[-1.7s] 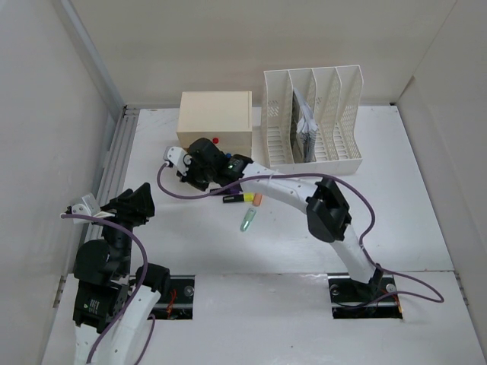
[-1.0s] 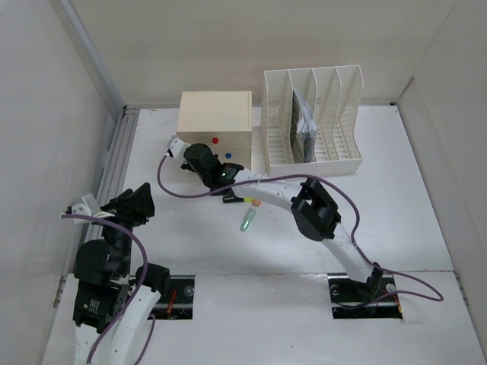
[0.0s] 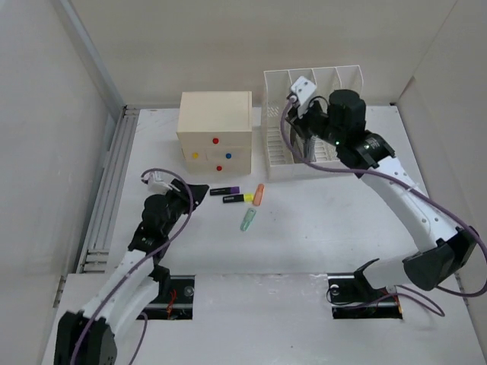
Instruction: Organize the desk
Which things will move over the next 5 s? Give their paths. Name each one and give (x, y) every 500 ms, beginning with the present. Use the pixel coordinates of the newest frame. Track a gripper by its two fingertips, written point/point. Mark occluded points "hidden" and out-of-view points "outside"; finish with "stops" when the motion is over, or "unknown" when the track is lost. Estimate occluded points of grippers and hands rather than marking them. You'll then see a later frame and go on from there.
small drawer with blue knob: (228, 154) (228, 154) (228, 154) (228, 158) (226, 168) stops
robot's left gripper: (202, 189)/(206, 185) (220, 167)/(227, 161) (225, 155)/(231, 149) (227, 156)/(229, 155) (215, 183)/(222, 179) (197, 190)/(213, 182) (142, 175)/(166, 170) (136, 186)/(165, 183) (134, 187)/(163, 184) (131, 189)/(160, 186) (131, 189)/(159, 187)
robot's right gripper: (284, 117)/(287, 115) (289, 122)/(291, 119) (289, 125)/(291, 123) (288, 128)/(290, 125) (264, 155)/(267, 144) (262, 190)/(261, 174) (250, 218)/(241, 207) (252, 220)/(243, 212) (248, 225)/(241, 217) (233, 231)/(230, 213) (236, 225)/(242, 213)

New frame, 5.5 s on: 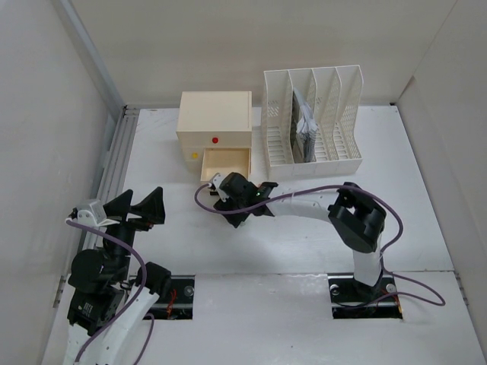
robot's right gripper: (230, 220)/(238, 211) (229, 218)/(237, 208) (234, 219)/(242, 209) (235, 224)/(242, 214) (232, 227)/(239, 218) (238, 217)/(244, 211) (235, 226)/(238, 222) (227, 220)/(229, 215) (219, 172)/(222, 167) (230, 154)/(233, 149) (228, 164)/(236, 147)

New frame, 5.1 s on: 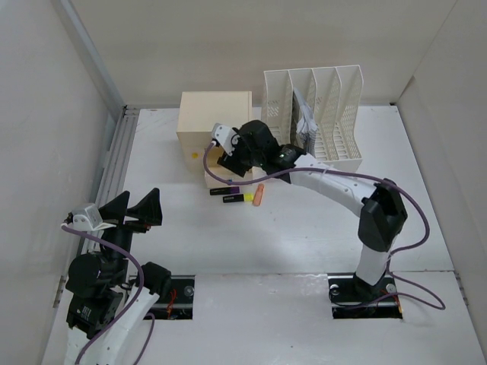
orange highlighter: (259, 195) (259, 195) (259, 195) (259, 195) (259, 195) (259, 195) hidden hidden hidden (271, 205) hidden
robot's right gripper: (229, 164)/(236, 147) (267, 163)/(267, 161) (268, 193)/(268, 193) (258, 177)/(258, 177) (258, 174)/(258, 174) (256, 186)/(256, 186) (256, 187)/(256, 187) (254, 192)/(254, 192) (263, 201)/(263, 201) (258, 194)/(255, 187) (267, 210)/(262, 203)

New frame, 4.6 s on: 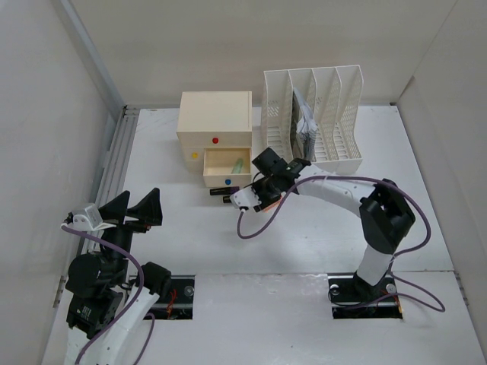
small drawer with blue knob: (228, 167) (228, 167) (228, 167) (228, 167) (228, 167) (228, 167) (228, 167) (228, 167) (228, 161) (228, 154) (228, 154)
orange highlighter: (271, 205) hidden hidden hidden hidden hidden (209, 162) (209, 161) (209, 160) hidden hidden
robot's left gripper: (127, 190)/(156, 188) (127, 191)/(155, 188) (127, 191)/(155, 188) (127, 191)/(155, 188) (127, 191)/(155, 188) (127, 191)/(155, 188) (127, 190)/(155, 188) (127, 190)/(155, 188) (128, 190)/(156, 187) (146, 186)/(165, 182) (198, 187)/(201, 184)
robot's right gripper: (262, 201)/(258, 193) (268, 211)/(263, 204) (269, 210)/(265, 203) (269, 208)/(266, 204) (239, 179)/(238, 173) (223, 158)/(224, 152) (221, 155)/(222, 155) (220, 183)/(220, 183) (229, 174)/(229, 174) (237, 151)/(237, 151) (238, 153)/(244, 137)

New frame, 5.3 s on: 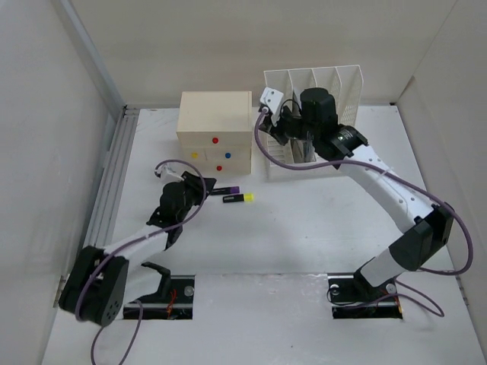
robot's left gripper: (210, 182)/(213, 178) (212, 173)/(218, 166) (216, 171)/(220, 167) (217, 168)/(219, 166) (219, 190)/(220, 190) (218, 186)/(220, 184) (218, 175)/(221, 171) (217, 172)/(221, 168) (219, 169)/(220, 167) (218, 173)/(220, 171) (217, 183)/(219, 181)
robot's right gripper: (258, 128)/(258, 128) (268, 133)/(268, 133) (273, 133)/(273, 133) (272, 135)/(272, 135) (271, 140)/(271, 140) stops

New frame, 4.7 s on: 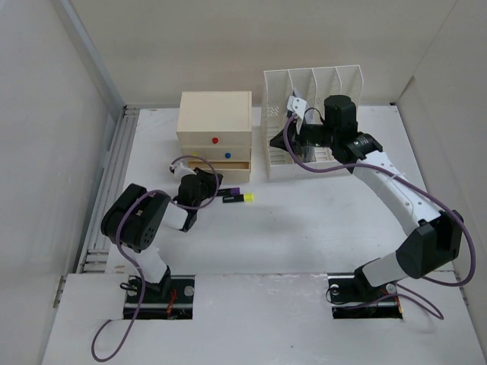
black highlighter with purple cap: (224, 192) (224, 195) (225, 198) (225, 198) hidden hidden hidden hidden (224, 202) hidden hidden
robot's left gripper: (217, 177)/(219, 175) (217, 188)/(219, 186) (218, 193)/(220, 191) (220, 190)/(222, 188) (211, 197)/(223, 188) (192, 178)/(197, 176) (166, 175)/(194, 176) (153, 177)/(182, 179) stops
robot's right gripper: (269, 143)/(269, 143) (269, 143)/(269, 143) (269, 143)/(269, 143) (270, 144)/(270, 143) (265, 163)/(267, 145) (240, 200)/(239, 196) (248, 210)/(244, 205) (242, 210)/(238, 204) (238, 213)/(232, 206) (234, 213)/(228, 206) (234, 215)/(228, 209)

